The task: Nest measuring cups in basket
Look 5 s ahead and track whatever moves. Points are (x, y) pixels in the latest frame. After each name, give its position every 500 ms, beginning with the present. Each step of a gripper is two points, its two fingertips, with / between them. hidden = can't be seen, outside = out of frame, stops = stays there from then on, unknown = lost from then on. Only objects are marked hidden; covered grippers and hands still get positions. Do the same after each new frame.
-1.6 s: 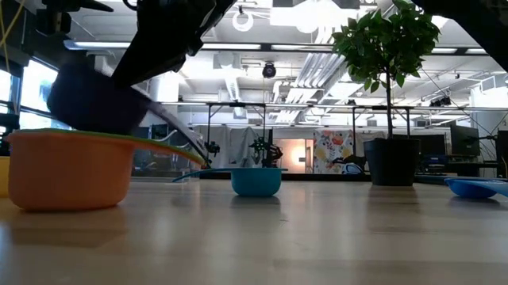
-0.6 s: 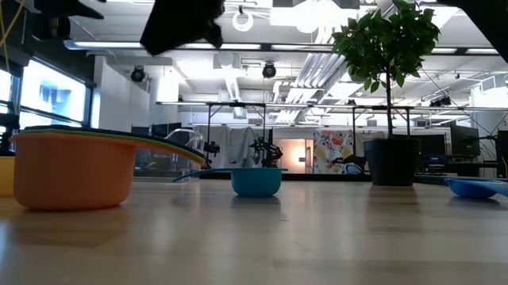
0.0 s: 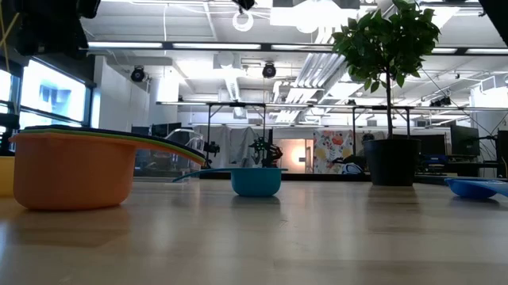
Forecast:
yellow measuring cup: (8, 176) (8, 176) (8, 176) (8, 176) (8, 176) (8, 176) (10, 168) (42, 87) (60, 38) hidden hidden
robot's left gripper: (81, 60)/(85, 51) (55, 86)/(57, 79) (31, 123)/(34, 119) (24, 148)/(27, 145) (19, 161)/(22, 159) (18, 171)/(21, 171) (30, 164)/(30, 164) (55, 116)/(55, 116) (80, 31)/(80, 31) outside outside
robot's right gripper: outside outside outside outside outside outside outside (207, 2)/(215, 12) (195, 42)/(204, 50) (186, 91)/(195, 97) (179, 131)/(188, 135)

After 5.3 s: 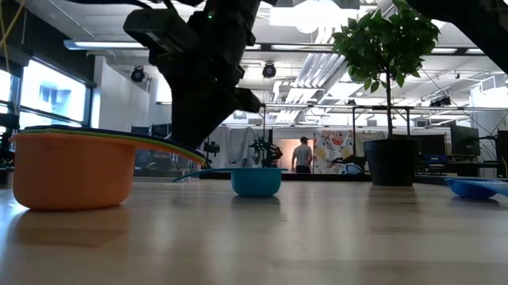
orange measuring cup: (80, 169) (82, 169) (77, 169) (70, 170) stops
green measuring cup: (82, 160) (83, 160) (78, 161) (69, 162) stops
dark purple measuring cup: (83, 153) (85, 153) (79, 154) (68, 154) (64, 154) stops
yellow measuring cup: hidden hidden hidden hidden hidden (107, 0) (112, 16) (110, 50) (86, 76) (70, 86) (64, 88)
robot's left gripper: outside outside outside outside outside outside (105, 39)/(106, 39) (95, 71)/(96, 71) (63, 100)/(64, 99) (39, 108)/(41, 108) (42, 110)/(45, 110)
robot's right gripper: (177, 146)/(187, 150) (178, 162)/(189, 166) (147, 151)/(162, 158) (89, 149)/(110, 160) (134, 154)/(152, 162) (224, 89)/(234, 92) (256, 62)/(261, 64) (283, 61)/(286, 62) stops

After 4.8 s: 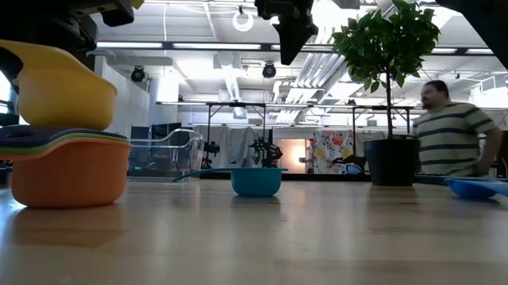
yellow measuring cup: (60, 87) (69, 90) (73, 99) (68, 117) (64, 135) (61, 146) stops
robot's left gripper: (37, 109)/(38, 109) (47, 111)/(49, 110) (45, 111)/(53, 110) (44, 112)/(59, 109) (51, 90)/(61, 86) (76, 45)/(80, 38) (78, 28)/(78, 20) stops
robot's right gripper: (283, 65)/(286, 66) (283, 65)/(286, 66) (283, 65)/(286, 66) (284, 65)/(286, 66) (281, 58)/(285, 61) (283, 18)/(288, 24) outside (287, 5)/(298, 10) (274, 52)/(295, 57) (266, 88)/(282, 91) (282, 138)/(300, 138)

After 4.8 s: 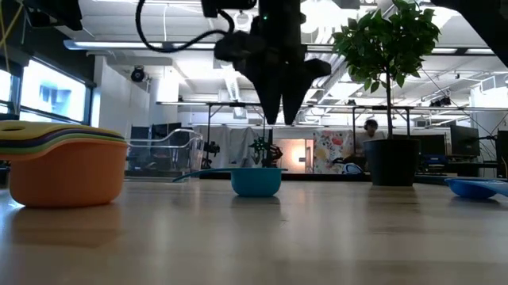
teal measuring cup: (251, 180) (251, 180) (251, 180) (242, 175) (244, 179) (245, 180) (243, 180) (244, 180) (244, 174) (224, 136) (185, 77)
robot's left gripper: (79, 29)/(78, 21) (79, 29)/(79, 21) (79, 29)/(79, 21) (79, 29)/(78, 21) (79, 29)/(78, 21) (80, 29)/(78, 21) (80, 29)/(78, 21) (80, 29)/(79, 21) (81, 28)/(79, 21) (71, 20)/(69, 12) outside
robot's right gripper: (273, 126)/(288, 126) (271, 146)/(293, 147) (265, 142)/(291, 143) (267, 169)/(293, 172) (259, 166)/(285, 170) (256, 165)/(280, 169) (256, 178)/(281, 182) (271, 180)/(277, 181) (277, 175)/(280, 175) (252, 141)/(254, 141) (218, 83)/(220, 84)

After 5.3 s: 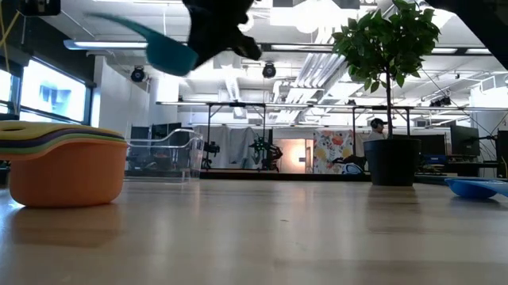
teal measuring cup: (162, 50) (114, 35) (105, 29) (93, 6) (75, 17) (69, 38) (70, 65) (71, 83) (73, 92) (74, 101) (71, 104)
robot's left gripper: outside outside outside outside outside outside outside (96, 1)/outside stops
robot's right gripper: (187, 63)/(189, 65) (148, 26)/(148, 27) (145, 21)/(145, 21) outside (109, 15)/(109, 15) (109, 51)/(109, 51) (108, 54)/(108, 54) (112, 82)/(112, 82) (112, 90)/(112, 91) (110, 94)/(110, 99) (109, 101)/(109, 106)

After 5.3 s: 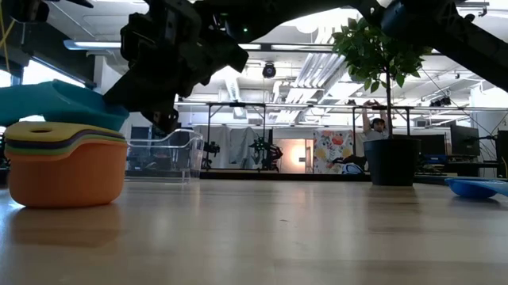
teal measuring cup: (70, 106) (63, 135) stops
robot's left gripper: (93, 5)/outside (92, 6)/outside (82, 3)/outside outside outside outside outside outside outside outside outside
robot's right gripper: (107, 100)/(107, 105) (107, 94)/(108, 109) (106, 52)/(110, 72) (83, 60)/(101, 80) (116, 90)/(142, 106) (179, 117)/(206, 127) (258, 125)/(279, 130) (288, 64)/(299, 70) (332, 99)/(341, 101) (248, 110)/(265, 123) (190, 111)/(209, 128)

